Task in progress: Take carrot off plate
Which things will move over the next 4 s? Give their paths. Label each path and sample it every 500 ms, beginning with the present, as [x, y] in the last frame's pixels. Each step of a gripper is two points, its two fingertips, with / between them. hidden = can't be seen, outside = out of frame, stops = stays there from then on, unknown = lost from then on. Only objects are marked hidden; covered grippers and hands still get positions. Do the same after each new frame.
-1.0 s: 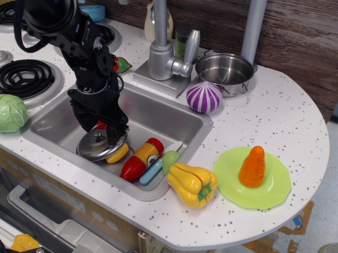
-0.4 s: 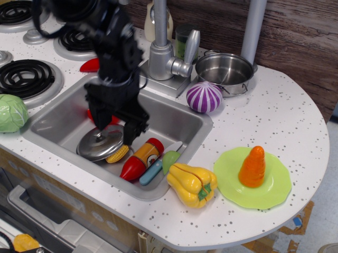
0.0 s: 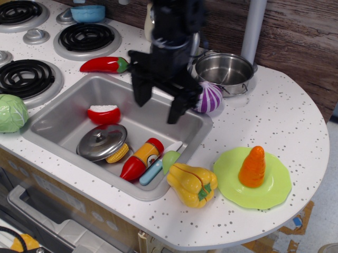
orange toy carrot: [252, 168] [252, 168] [252, 168] [252, 168] [252, 168] [252, 168] [244, 133] [237, 113] [235, 123]
black robot gripper: [141, 105]/[172, 123] [197, 104]/[233, 124] [227, 124]/[265, 142] [235, 145]/[274, 162] [234, 160]/[272, 176] [237, 166]/[265, 176] [231, 131]/[253, 142] [225, 111]/[245, 122] [217, 117]/[247, 133]

